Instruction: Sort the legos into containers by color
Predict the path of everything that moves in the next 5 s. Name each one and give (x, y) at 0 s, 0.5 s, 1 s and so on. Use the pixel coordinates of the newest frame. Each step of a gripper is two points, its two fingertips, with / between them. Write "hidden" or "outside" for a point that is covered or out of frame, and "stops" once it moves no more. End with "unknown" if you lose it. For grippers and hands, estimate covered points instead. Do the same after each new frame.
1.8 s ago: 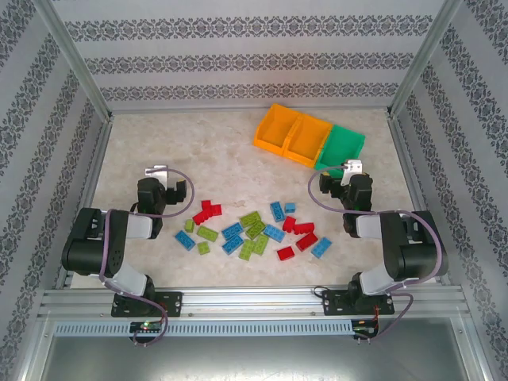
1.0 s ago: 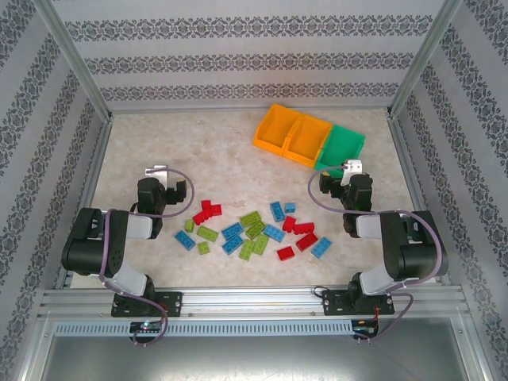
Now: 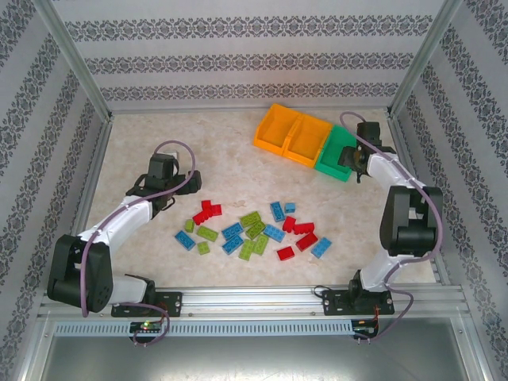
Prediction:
orange bin: (277, 129) (252, 143) (228, 157) (221, 159) stops
orange bin: (308, 141) (285, 149) (263, 157) (256, 159) stops
green bin: (340, 152) (319, 155) (298, 158) (292, 159) stops
small red lego brick: (206, 205) (206, 205) (206, 205) hidden hidden hidden hidden hidden hidden (224, 171) hidden
robot's left gripper: (168, 180)/(195, 177) (168, 192)/(195, 187) (172, 198)/(199, 194) (188, 204)/(213, 203) (194, 205)/(211, 204) (198, 204)/(208, 204) (200, 192)/(209, 191) (216, 156)/(224, 156) (212, 161)/(230, 162) (211, 167)/(231, 167) (208, 170)/(229, 170)
robot's right gripper: (347, 160)/(365, 166) (346, 163)/(349, 164) (313, 165)/(317, 165) (307, 165)/(323, 166) (316, 172)/(335, 175) (317, 176)/(337, 180) (316, 182)/(335, 185) (303, 203)/(325, 205) (296, 227)/(319, 226) (295, 235)/(319, 232) (293, 233)/(314, 230)

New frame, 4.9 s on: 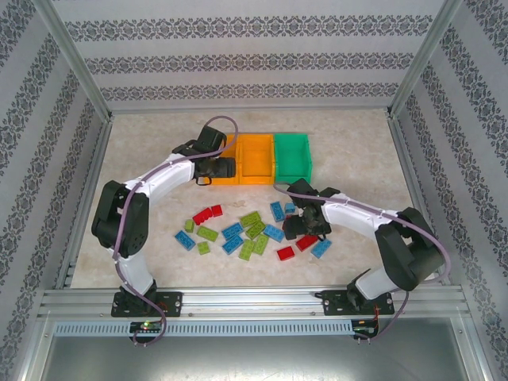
long blue lego brick: (277, 211) (277, 211) (277, 211) (277, 211) (277, 211) (277, 211) (277, 211) (277, 211) (282, 201) (295, 168) (292, 160)
robot's left gripper: (209, 170)/(229, 170) (205, 169)/(226, 169) (183, 178)/(211, 177) (173, 193)/(201, 192) (174, 194)/(202, 192) (176, 194)/(204, 193) (177, 196)/(205, 195) (175, 198)/(203, 197) (174, 198)/(203, 197) (185, 197)/(213, 200) (216, 198)/(241, 209)
robot's right gripper: (292, 235)/(316, 231) (297, 229)/(314, 226) (249, 171)/(265, 170) (217, 155)/(232, 157) (211, 150)/(232, 156) (250, 178)/(270, 177) (266, 207)/(283, 202) (270, 210)/(283, 205) (271, 206)/(279, 203) (293, 163)/(300, 163) (289, 154)/(301, 156)

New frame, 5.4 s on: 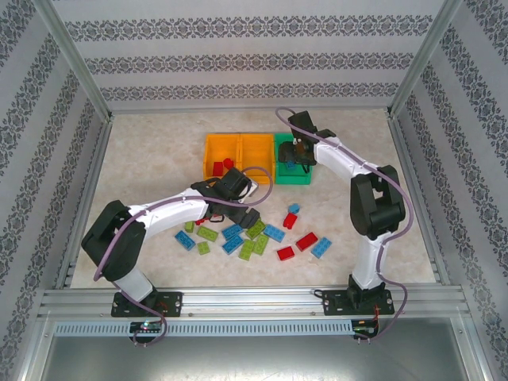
long green lego brick: hidden (251, 219) (250, 214) (249, 210) (249, 209) hidden hidden hidden hidden hidden (251, 172)
robot's left gripper: (231, 201)/(252, 217) (233, 208)/(249, 224) (230, 203)/(245, 216) (228, 198)/(251, 211) (234, 202)/(261, 207) (235, 209)/(260, 214) (239, 208)/(259, 213) (244, 192)/(261, 196) (245, 156)/(262, 159) (246, 158)/(267, 161) (242, 162)/(268, 164)
robot's right gripper: (285, 156)/(303, 158) (290, 164)/(309, 165) (292, 166)/(311, 168) (293, 172)/(313, 173) (293, 174)/(314, 176) (300, 172)/(321, 175) (308, 179)/(331, 183) (312, 189)/(334, 193) (296, 207)/(316, 207) (286, 211)/(304, 210) (287, 210)/(298, 209)

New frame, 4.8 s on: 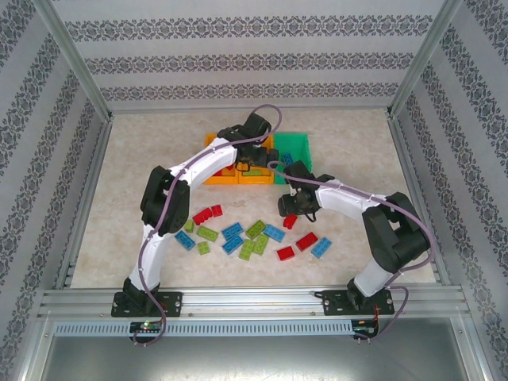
robot's left gripper: (245, 159)/(270, 162) (237, 162)/(263, 164) (220, 180)/(247, 184) (206, 196)/(233, 202) (209, 202)/(233, 207) (207, 206)/(231, 210) (195, 211)/(218, 218) (194, 214)/(207, 219) (199, 219)/(205, 221) (203, 197)/(209, 199) (212, 163)/(218, 164)
robot's right gripper: (285, 210)/(300, 208) (290, 208)/(298, 207) (294, 164)/(301, 165) (284, 161)/(298, 163) (284, 160)/(301, 164) (285, 164)/(302, 167) (285, 165)/(303, 168) (286, 165)/(303, 168) (288, 164)/(305, 167) (291, 167)/(309, 170) (285, 203)/(305, 206)

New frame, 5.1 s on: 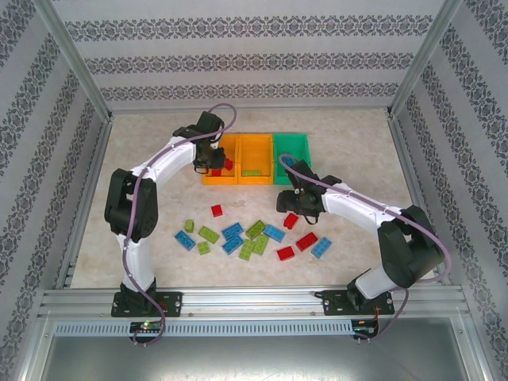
red lego brick: (291, 221) (290, 221) hidden hidden hidden hidden (217, 151) (217, 151) (217, 151) (217, 151) hidden
small red lego brick: (217, 210) (217, 210) (217, 210) (217, 210) (217, 210) (217, 210) (217, 210) (217, 210) (219, 211) (220, 210) (223, 192)
robot's left gripper: (213, 164)/(219, 164) (213, 161)/(229, 160) (198, 168)/(224, 167) (188, 184)/(214, 184) (180, 197)/(207, 198) (186, 206)/(210, 205) (201, 213)/(224, 210) (208, 213)/(228, 210) (214, 213)/(225, 211) (217, 211)/(224, 210) (220, 193)/(228, 192)
robot's right gripper: (283, 206)/(304, 209) (281, 219)/(300, 224) (283, 219)/(291, 221) (247, 171)/(255, 172) (225, 154)/(233, 156) (219, 150)/(234, 155) (230, 150)/(248, 156) (273, 161)/(292, 168) (303, 176)/(327, 183) (310, 184)/(336, 193) (312, 187)/(337, 197)

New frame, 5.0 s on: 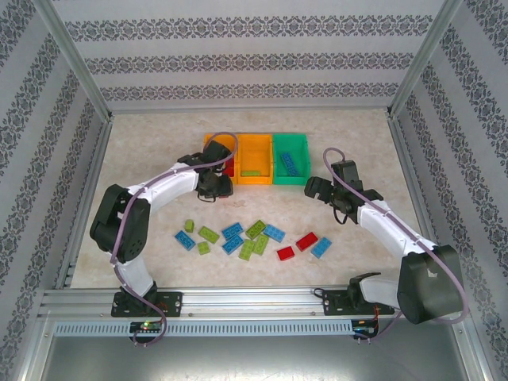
small red lego brick: (223, 192) hidden (221, 162) (221, 165) (221, 166) (221, 166) hidden hidden (221, 166) stops
long blue lego brick: (321, 248) (321, 248) (321, 248) (321, 248) (321, 248) (321, 248) hidden hidden hidden (294, 164) hidden
robot's left gripper: (220, 193)/(227, 192) (219, 158)/(227, 157) (217, 154)/(228, 153) (211, 157)/(235, 157) (213, 160)/(239, 160) (214, 160)/(240, 161) (214, 162)/(240, 162) (209, 166)/(235, 166) (200, 186)/(226, 187) (199, 197)/(226, 199) (194, 195)/(221, 196)
robot's right gripper: (312, 187)/(337, 197) (307, 192)/(332, 200) (294, 219)/(321, 219) (301, 234)/(325, 240) (314, 249)/(337, 259) (315, 250)/(333, 260) (319, 252)/(330, 257) (312, 220)/(320, 223) (294, 162)/(301, 163) (286, 161)/(300, 163) (274, 169)/(295, 167)

